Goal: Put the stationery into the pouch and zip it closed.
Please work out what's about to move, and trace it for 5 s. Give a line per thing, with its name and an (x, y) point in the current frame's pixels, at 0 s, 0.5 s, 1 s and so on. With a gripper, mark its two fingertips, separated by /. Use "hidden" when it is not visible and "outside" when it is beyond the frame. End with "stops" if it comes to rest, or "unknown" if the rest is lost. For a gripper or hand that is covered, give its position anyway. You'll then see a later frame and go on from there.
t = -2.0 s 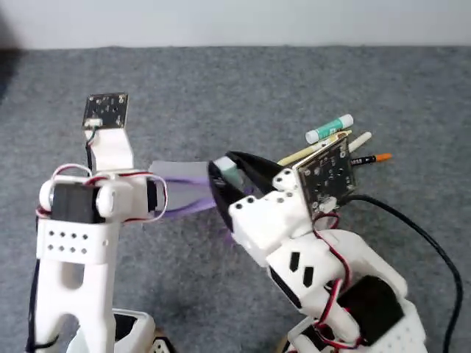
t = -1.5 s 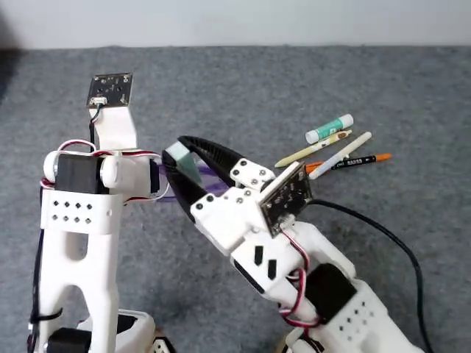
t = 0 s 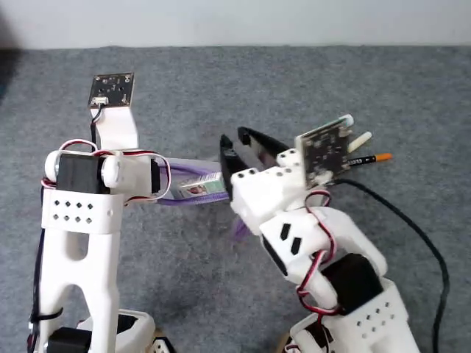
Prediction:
eraser in green sleeve: (200, 186) (191, 186) (184, 182) (177, 178) (172, 175) (172, 175) (172, 175) (172, 175) (172, 175) (172, 175) (178, 174)
cream and pale blue pen: (340, 156) (340, 156) (340, 156) (340, 156) (340, 156) (340, 156) (340, 155) (337, 152) (334, 148) (331, 145) (274, 147)
right gripper: (224, 136)/(241, 129) (222, 181)/(239, 176) (266, 168)/(284, 166) (309, 155)/(328, 155) (340, 145)/(360, 151) (347, 143)/(364, 155) (349, 144)/(359, 154) (346, 140)/(353, 146) (339, 129)/(348, 134) (333, 119)/(343, 121) (269, 118)/(287, 118)

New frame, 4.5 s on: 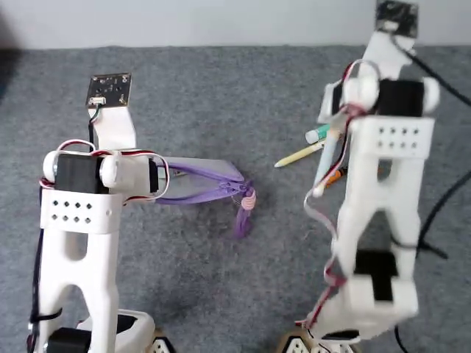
purple mesh zipper pouch: (189, 182) (191, 177) (202, 162) (206, 158) stops
eraser in green sleeve: (172, 175) (178, 174) (191, 169) (194, 168) (194, 168) hidden hidden hidden hidden hidden hidden
cream and pale blue pen: (331, 145) (274, 147) (235, 112) (206, 109) (184, 165) stops
orange and black marker: (352, 165) (352, 165) (352, 165) (352, 165) (352, 165) (352, 165) (352, 165) (352, 165) (352, 165) (349, 160) (351, 132)
left gripper: (135, 184)/(141, 184) (140, 176)/(146, 176) (150, 156)/(156, 156) (153, 149)/(159, 149) stops
right gripper: (333, 119)/(343, 121) (269, 118)/(287, 118) (226, 86)/(245, 83) (193, 95)/(210, 87) (201, 121)/(234, 101) (255, 106)/(283, 99) (315, 129)/(337, 132) (353, 145)/(370, 156) (356, 150)/(370, 165) (356, 149)/(364, 155) (354, 115)/(363, 120)

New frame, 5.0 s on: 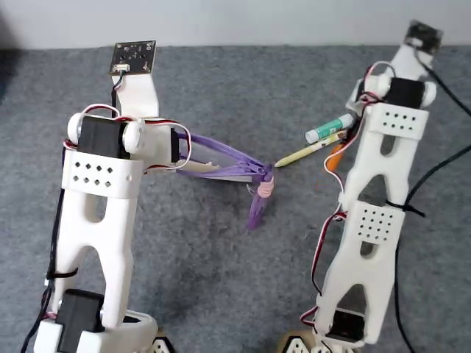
cream and pale blue pen: (184, 165) (184, 165) (184, 165) (184, 165) (184, 165) (186, 160) (191, 158) stops
orange and black marker: (351, 132) (321, 132) (274, 149) (240, 140) (217, 118) (185, 153) (189, 168) (195, 169) stops
right gripper: (354, 115)/(363, 120) (322, 105)/(332, 107) (270, 115)/(283, 113) (234, 109)/(248, 105) (208, 94)/(220, 88) (210, 119)/(233, 105) (246, 116)/(260, 108) (291, 117)/(301, 115) (319, 125)/(333, 126) (322, 124)/(337, 133) (325, 124)/(341, 139)

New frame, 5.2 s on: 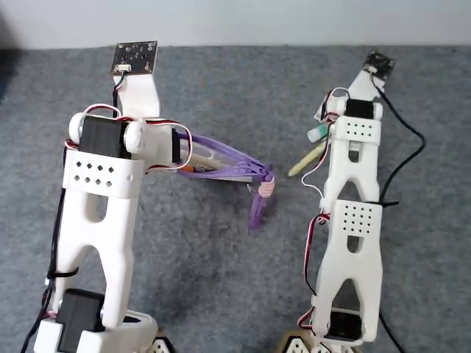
green and white glue stick: (330, 126) (329, 136) (331, 143) (335, 143) (357, 160) (358, 162) (358, 164) (358, 155) (331, 151) (272, 140) (226, 126)
yellow pen: (320, 149) (322, 163) (324, 171) hidden (347, 189) (348, 190) (350, 191) stops
right gripper: (326, 124)/(343, 142) (326, 131)/(342, 144) (331, 135)/(346, 144) (346, 125)/(362, 132) (354, 132)/(377, 139) (353, 148)/(374, 156) (355, 156)/(370, 163) (353, 147)/(369, 153) (324, 141)/(342, 144) (258, 139)/(287, 138) (213, 122)/(239, 119)

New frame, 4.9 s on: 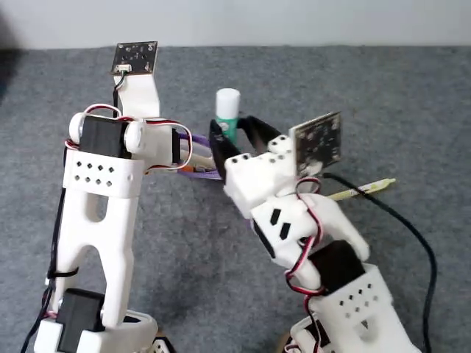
green and white glue stick: (226, 121) (225, 145) (224, 168) stops
yellow pen: (352, 193) (352, 193) (352, 193) (352, 193) (352, 193) (353, 195) (354, 198) (354, 198) (354, 197) (360, 204) (361, 179)
right gripper: (213, 122)/(240, 120) (215, 122)/(237, 115) (217, 122)/(233, 111) (296, 137)/(303, 133) (342, 163)/(354, 167) (361, 175)/(376, 188) (367, 179)/(384, 197) (372, 177)/(390, 192) (378, 188)/(391, 205) (379, 190)/(386, 198) (377, 157)/(385, 163)

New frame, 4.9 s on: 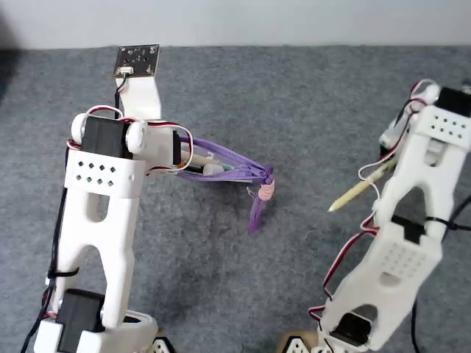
purple mesh zipper pouch: (207, 160) (207, 160) (207, 160) (205, 162) (206, 162) (206, 162) (205, 162) (211, 169) (210, 167) stops
orange and black marker: (193, 168) (193, 168) (193, 168) (193, 168) (193, 168) (193, 168) (193, 167) (202, 165) stops
yellow pen: (369, 182) (326, 168) (259, 124) (227, 124) (213, 143) (197, 172) stops
right gripper: (387, 162)/(394, 168) (336, 137)/(347, 140) (261, 88)/(279, 89) (218, 98)/(234, 93) (206, 125)/(224, 113) (213, 148)/(232, 132) (219, 158)/(229, 152) (223, 175)/(231, 171) (245, 161)/(252, 157) (269, 191)/(277, 188) (270, 213)/(278, 209)

